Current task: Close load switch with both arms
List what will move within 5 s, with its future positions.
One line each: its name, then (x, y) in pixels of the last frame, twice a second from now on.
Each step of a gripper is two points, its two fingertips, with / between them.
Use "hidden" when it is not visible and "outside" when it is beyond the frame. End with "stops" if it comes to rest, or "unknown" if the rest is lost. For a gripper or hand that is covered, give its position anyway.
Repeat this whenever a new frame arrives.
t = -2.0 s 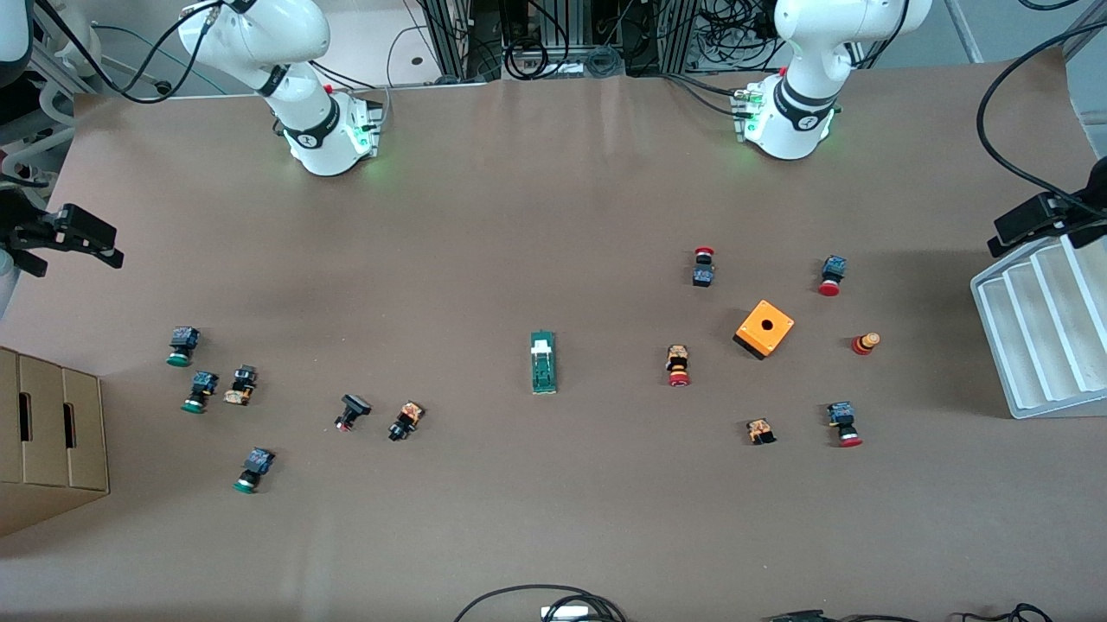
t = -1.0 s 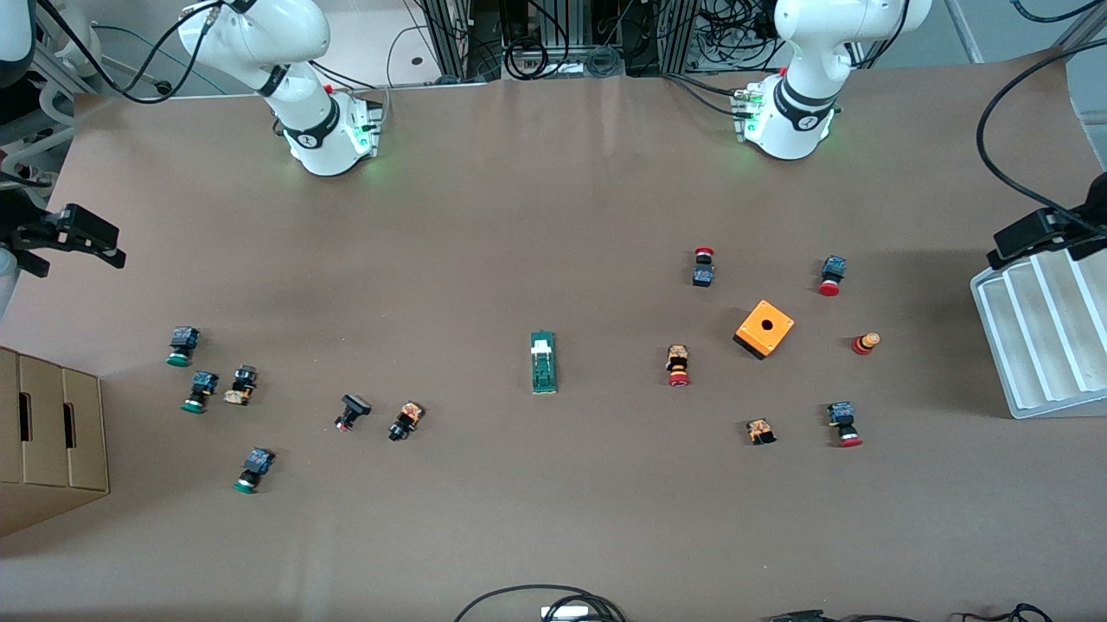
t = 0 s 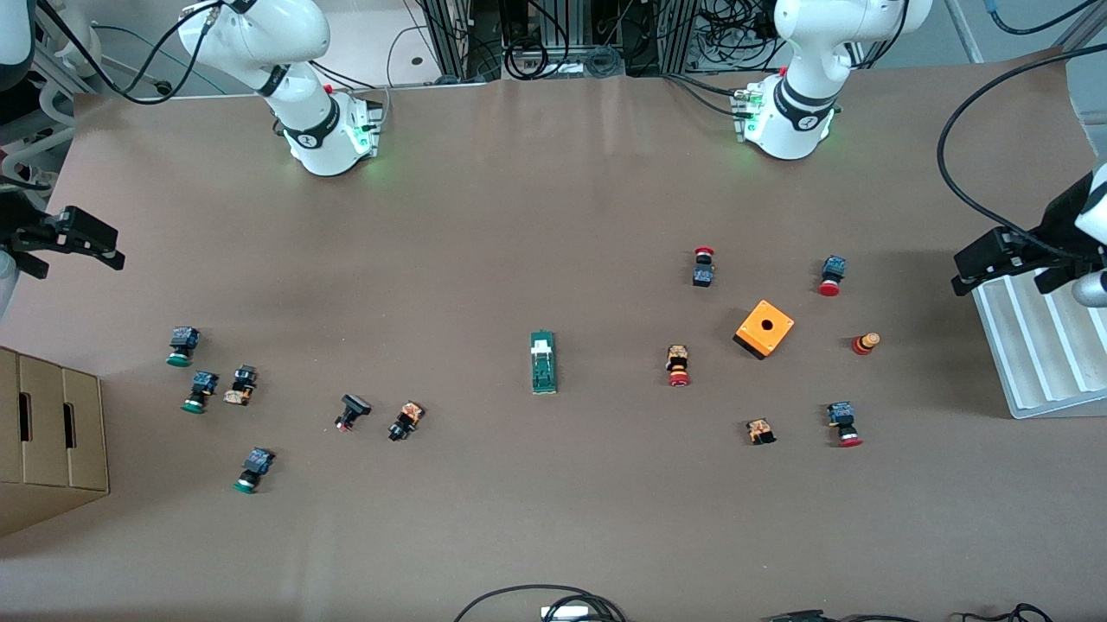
robot's left gripper: (958, 288)/(1035, 286) (907, 241)/(992, 249) (794, 155)/(879, 159) (706, 203)/(783, 203) (629, 221)/(699, 213) (572, 240)/(636, 226) (541, 271)/(599, 255) (522, 291)/(577, 279) (503, 295)/(554, 286) (502, 298)/(552, 290) (510, 316)/(557, 310)
robot's right gripper: (50, 272)/(120, 264) (52, 280)/(122, 272) (66, 285)/(136, 275) (91, 296)/(162, 283) (91, 296)/(161, 283) (90, 296)/(161, 283) (94, 297)/(164, 284) (102, 300)/(172, 285) (111, 303)/(181, 288) (123, 310)/(193, 293) (206, 332)/(267, 311)

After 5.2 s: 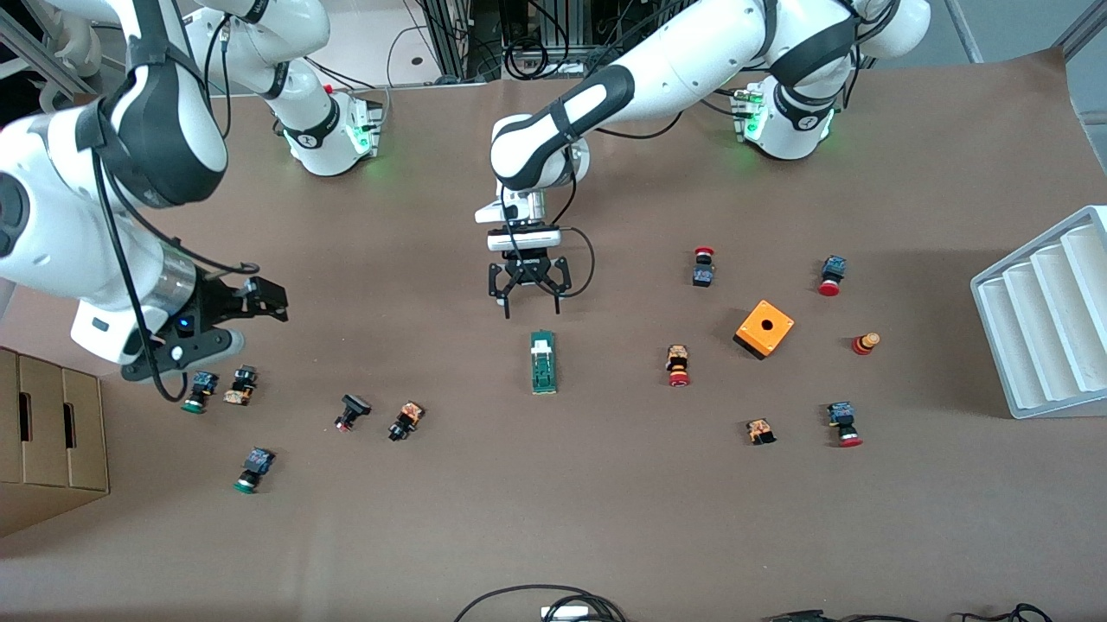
robot's left gripper: (510, 320)/(556, 315) (517, 326)/(564, 320) (516, 326)/(562, 320) (512, 328)/(557, 324) (512, 330)/(557, 328) (515, 334)/(560, 332) (516, 339)/(560, 336) (516, 342)/(560, 339) (516, 346)/(559, 344) (518, 349)/(561, 346) (522, 353)/(565, 351)
robot's right gripper: (224, 336)/(282, 315) (269, 352)/(324, 348) (372, 348)/(421, 367) (442, 350)/(472, 391) (510, 353)/(519, 403) (518, 342)/(527, 392) (518, 334)/(527, 382) (511, 336)/(520, 383) (514, 332)/(523, 378) (526, 329)/(536, 371) (535, 328)/(546, 366)

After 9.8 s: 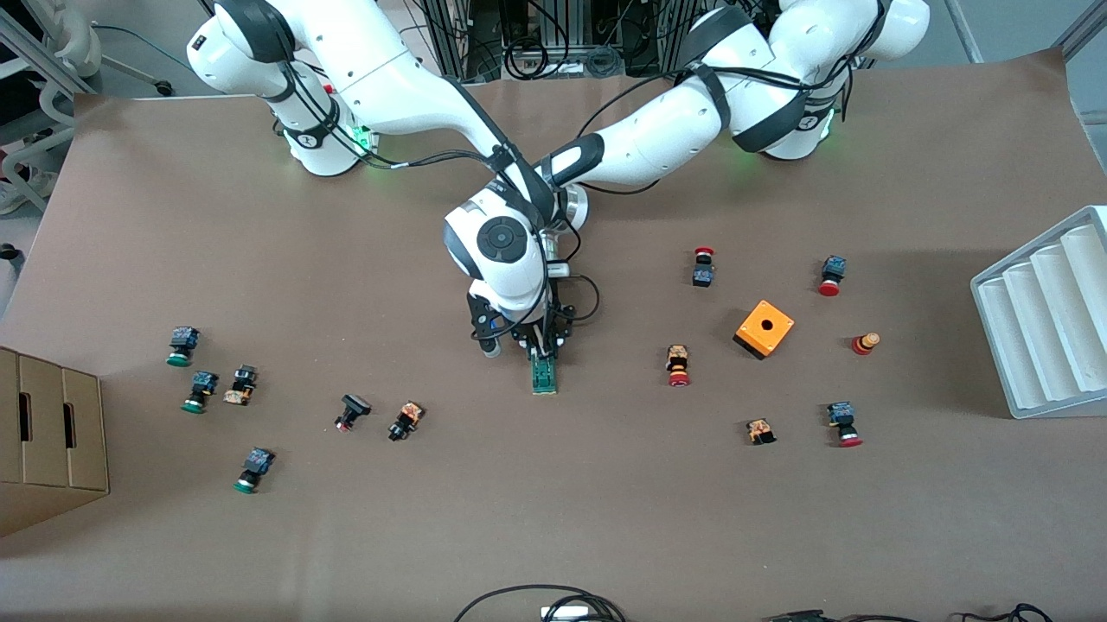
white load switch lever: hidden hidden hidden (541, 353) (542, 370) (543, 384) stops
robot's right gripper: (541, 341)/(545, 353) (541, 341)/(545, 353) (541, 342)/(544, 354) (538, 359)/(541, 371) (537, 374)/(539, 386) (539, 387)/(541, 399) (538, 388)/(541, 401) (521, 396)/(524, 425) (474, 352)/(491, 397) (365, 303)/(400, 344) (197, 258)/(247, 278)

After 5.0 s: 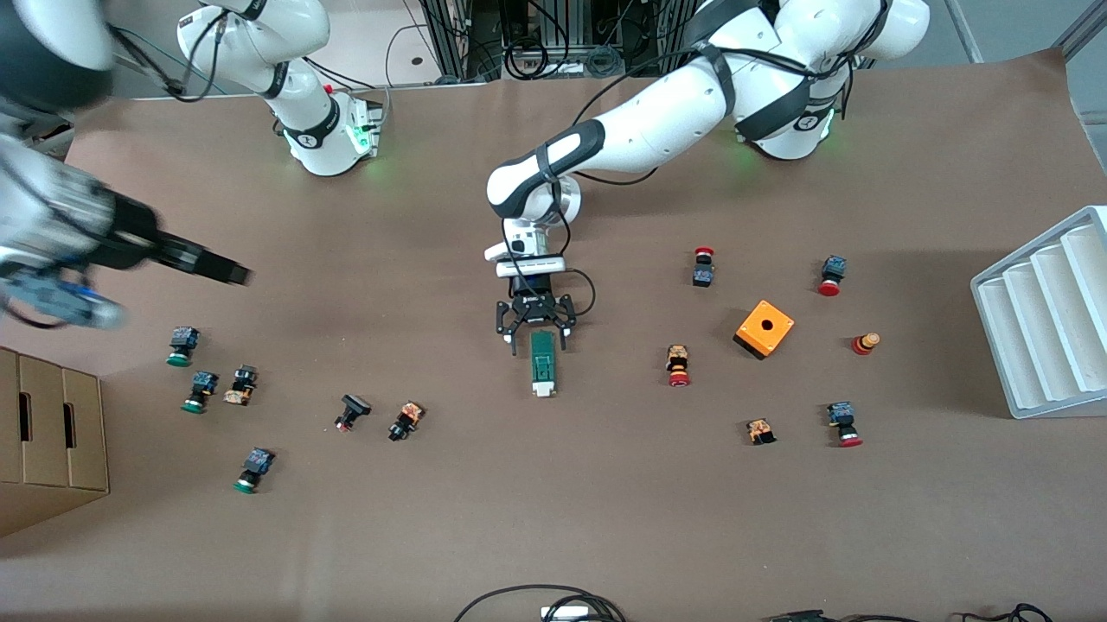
robot's left gripper: (517, 357)/(562, 352) (510, 340)/(557, 332) (512, 305)/(561, 292) (534, 278)/(585, 264) (585, 277)/(640, 261) (650, 282)/(714, 266) (678, 286)/(749, 273) (781, 305)/(862, 289) (826, 314)/(903, 294) (893, 342)/(962, 320) (951, 348)/(1016, 326)
robot's right gripper: (194, 257)/(244, 277) (75, 226)/(136, 233) (48, 246)/(110, 246) (57, 260)/(119, 259) (59, 263)/(121, 262) (46, 264)/(111, 261) (45, 265)/(111, 261) (48, 268)/(115, 262) (51, 275)/(118, 270) stops

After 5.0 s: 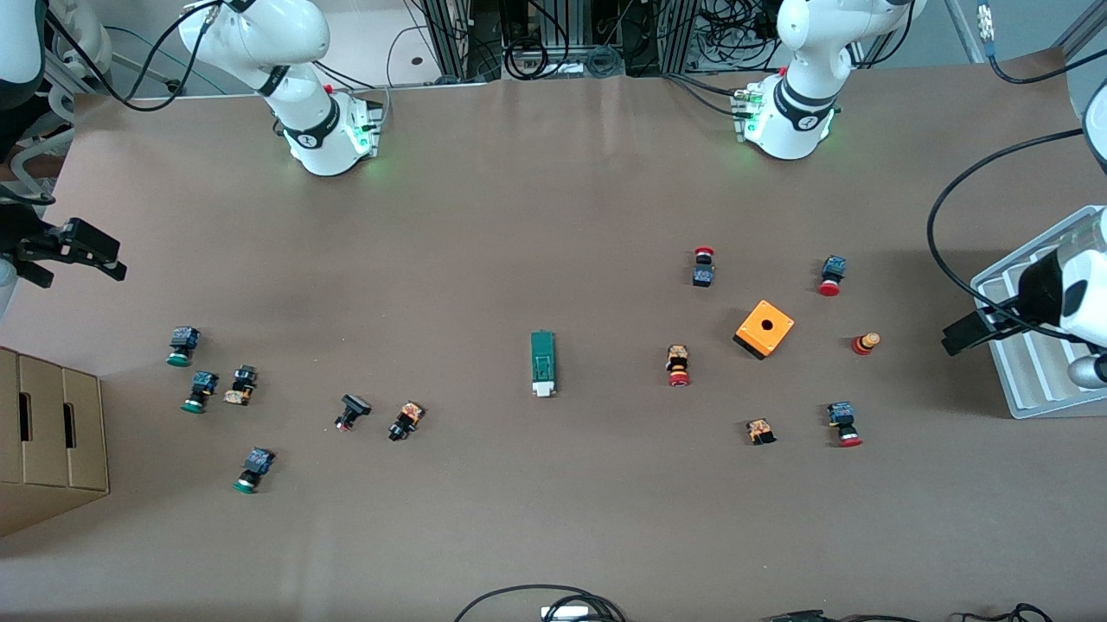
robot's left gripper: (951, 348)/(1016, 326) (972, 348)/(1025, 323) (991, 325)/(1051, 298) (1005, 310)/(1072, 292) (992, 287)/(1059, 272) (1002, 276)/(1072, 262) (1007, 281)/(1082, 277) (994, 266)/(1066, 261) (982, 253)/(1053, 248) (969, 250)/(1039, 246) (968, 247)/(1038, 242)

